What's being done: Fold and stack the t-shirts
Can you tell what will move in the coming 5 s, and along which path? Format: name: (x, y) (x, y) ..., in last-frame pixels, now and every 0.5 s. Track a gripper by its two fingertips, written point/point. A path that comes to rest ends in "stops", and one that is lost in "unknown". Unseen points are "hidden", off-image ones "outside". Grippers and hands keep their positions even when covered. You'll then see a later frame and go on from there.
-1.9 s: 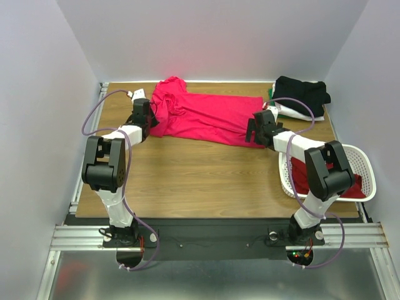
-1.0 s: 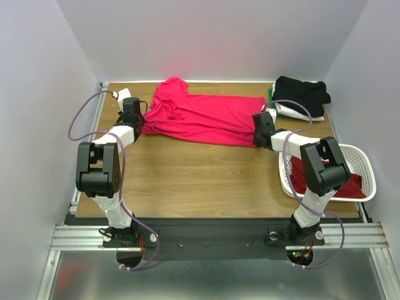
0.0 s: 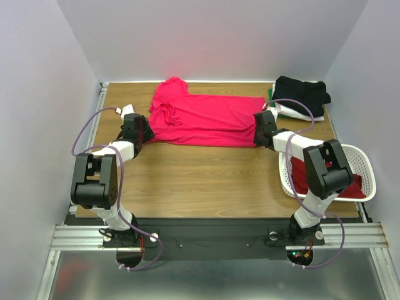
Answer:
robot's left gripper: (140, 137)/(151, 132) (135, 139)/(145, 133) (138, 145)/(146, 140) (142, 139)/(144, 138) (138, 139)/(138, 139) (128, 137)/(128, 137) (122, 141)/(129, 140) (123, 132)/(140, 126) (135, 127)/(153, 121) (144, 132)/(160, 125) (140, 132)/(155, 124)
robot's right gripper: (261, 140)/(262, 140) (261, 140)/(262, 141) (261, 141)/(262, 141) (260, 141)/(262, 141) (261, 141)/(262, 142) (261, 141)/(262, 141) (262, 141)/(264, 141) (253, 141)/(268, 142) (245, 141)/(261, 141) (203, 134)/(216, 129) (175, 130)/(186, 124)

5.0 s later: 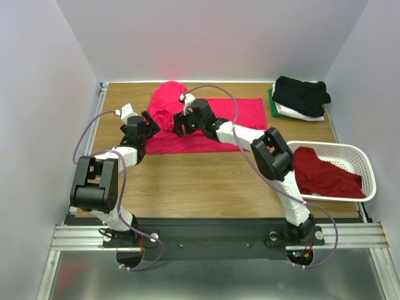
robot's right gripper: (173, 131)/(184, 124) (167, 131)/(177, 124) (172, 127)/(172, 126) (178, 118)/(183, 116) (183, 116)/(198, 111) (171, 130)/(185, 121) (193, 119)/(209, 113) (219, 106)/(236, 105) (225, 103)/(241, 105) (237, 104)/(253, 108) (213, 111)/(230, 109)

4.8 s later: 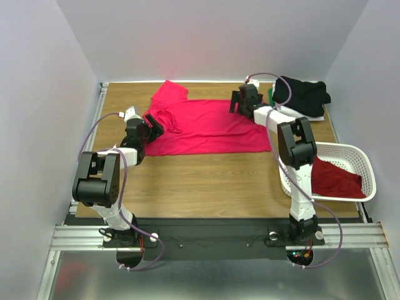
robot's left gripper: (148, 134)/(162, 126) (140, 131)/(155, 122) (141, 134)/(156, 125) (143, 134)/(157, 125) (146, 138)/(160, 129) (148, 138)/(163, 129) stops
robot's right gripper: (234, 108)/(251, 110) (183, 120)/(197, 113) (170, 124)/(180, 118) (167, 125)/(176, 119) (171, 123)/(176, 120) (178, 121)/(178, 121) (188, 116)/(197, 113) (182, 122)/(195, 116) (172, 122)/(182, 114) (166, 125)/(175, 116) (171, 124)/(178, 119)

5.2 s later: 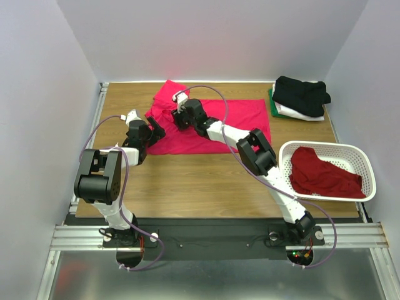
robot's left gripper: (149, 139)/(164, 130) (149, 139)/(164, 130) (149, 139)/(164, 130) (148, 136)/(164, 128) (152, 122)/(169, 115) (141, 109)/(157, 101) (137, 116)/(148, 110) (139, 114)/(149, 109) (145, 115)/(148, 113) (145, 109)/(145, 109) (137, 116)/(137, 116)
robot's right gripper: (173, 122)/(179, 117) (179, 114)/(179, 113) (184, 111)/(185, 110) (190, 118)/(205, 111) (212, 124)/(229, 120) (226, 133)/(244, 131) (229, 133)/(247, 130) (232, 131)/(249, 129) (233, 131)/(251, 130) stops

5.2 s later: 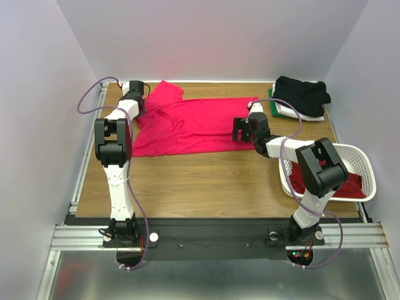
pink t-shirt: (195, 122) (195, 122) (195, 123) (197, 126) (198, 136) (200, 145) stops
robot's left gripper: (135, 116)/(135, 116) (140, 105)/(156, 100) (160, 113)/(176, 110) (163, 124)/(178, 120) (162, 135)/(177, 131) (162, 146)/(178, 142) (158, 132)/(177, 127) (150, 88)/(169, 83) (157, 89)/(173, 87) (160, 89)/(176, 87) (161, 98)/(176, 96)
robot's right gripper: (234, 132)/(252, 131) (232, 125)/(250, 125) (231, 128)/(248, 128) (233, 134)/(250, 134) (234, 148)/(252, 148) (234, 160)/(251, 159) (232, 153)/(252, 152) (247, 119)/(266, 122) (254, 124)/(271, 128) (254, 123)/(271, 127) (254, 124)/(268, 127)

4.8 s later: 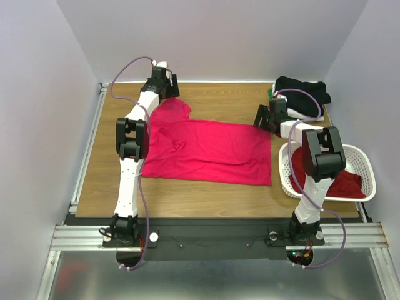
pink t-shirt: (200, 148) (200, 148) (200, 148) (200, 148) (199, 148) (197, 148) (195, 152) (196, 158) stops
robot's left gripper: (161, 94)/(177, 92) (160, 98)/(175, 96) (167, 99)/(168, 99) (167, 102)/(167, 102) (164, 92)/(164, 92) (159, 95)/(159, 95) (152, 108)/(152, 108) (144, 124)/(144, 124) (141, 134)/(141, 134) (129, 140)/(144, 132) (142, 135)/(158, 128)
robot's right gripper: (254, 123)/(269, 127) (254, 123)/(268, 127) (253, 123)/(267, 127) (254, 124)/(265, 127) (259, 129)/(259, 129) (260, 130)/(260, 130) (265, 139)/(265, 139) (270, 146)/(270, 146) (269, 150)/(269, 150) (263, 152)/(280, 156) (226, 145)/(240, 144)

